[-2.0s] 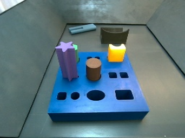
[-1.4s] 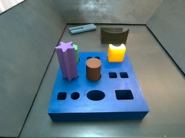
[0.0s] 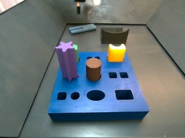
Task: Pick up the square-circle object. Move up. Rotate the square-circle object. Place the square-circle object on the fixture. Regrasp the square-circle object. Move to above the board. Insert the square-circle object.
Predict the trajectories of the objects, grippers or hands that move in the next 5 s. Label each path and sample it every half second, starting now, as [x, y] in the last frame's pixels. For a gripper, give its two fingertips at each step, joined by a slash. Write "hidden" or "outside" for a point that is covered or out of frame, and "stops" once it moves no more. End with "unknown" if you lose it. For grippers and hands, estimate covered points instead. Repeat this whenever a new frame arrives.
light blue two-pronged square-circle peg: [83, 29] [83, 29] [83, 29] [83, 29] [83, 29] [83, 27] [83, 26] [83, 19] [82, 15] stops
gripper: [89, 20]/[80, 15] [88, 29]/[80, 24] [88, 32]/[81, 27] [87, 34]/[80, 28] [85, 32]/[82, 30] [86, 31]/[83, 29] [85, 30]/[82, 28] [85, 22]/[82, 20] [85, 18]/[81, 16] [84, 18]/[82, 16] [83, 18]/[83, 16]

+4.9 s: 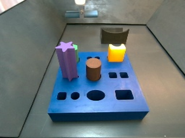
light blue two-pronged square-circle peg: [82, 14] [82, 14] [82, 15] [83, 15] [83, 16] [82, 18] [82, 23] [82, 30] [82, 32] [83, 34] [83, 34]
gripper: [83, 18]/[83, 16] [82, 18]/[84, 16] [80, 18]/[85, 16] [80, 18]/[86, 16] [79, 17]/[86, 16] [79, 17]/[87, 17] [79, 26]/[86, 26] [80, 34]/[86, 33] [76, 33]/[91, 32] [75, 23]/[91, 22] [74, 16]/[91, 14]

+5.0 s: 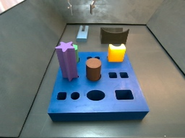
gripper: [74, 16]/[91, 14] [75, 18]/[90, 15] [77, 19]/[88, 15] [79, 20]/[86, 14] [82, 20]/[83, 14] [85, 20]/[81, 14] [88, 19]/[78, 15] [90, 18]/[76, 16] [91, 17]/[75, 16] [91, 18]/[74, 18] [90, 26]/[75, 26]

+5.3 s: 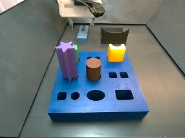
light blue two-pronged square-circle peg: [83, 34] [82, 32] [82, 29] [81, 20] [81, 9] [82, 3] [91, 12] [100, 19] [106, 18] [110, 12] [115, 5]
gripper: [90, 31]/[75, 31] [87, 35]/[79, 35] [86, 30]/[80, 30] [87, 21]/[79, 21] [86, 9]/[79, 9] [87, 2]/[79, 2] [95, 15]/[87, 15] [104, 22]/[96, 22] [112, 22]/[104, 23] [123, 6]/[114, 7] [123, 4]/[113, 4]

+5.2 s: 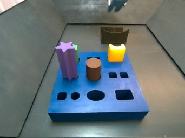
light blue two-pronged square-circle peg: [116, 3] [116, 20] [115, 29] [115, 31] stops
gripper: [122, 6]/[113, 6] [120, 23]/[112, 23] [120, 32]/[112, 32] [124, 33]/[107, 32] [128, 20]/[109, 19] [127, 11]/[108, 10] [119, 10]/[99, 10] [108, 14]/[89, 13] [99, 30]/[81, 27] [98, 33]/[83, 25] [96, 34]/[86, 22]

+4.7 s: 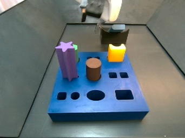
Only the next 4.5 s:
gripper: [97, 33]/[84, 24] [96, 34]/[87, 21] [93, 33]/[91, 16] [91, 33]/[92, 15] [90, 33]/[92, 15] [90, 33]/[91, 14] [98, 33]/[98, 14] [104, 33]/[104, 14] [107, 33]/[107, 14] [109, 33]/[110, 15]

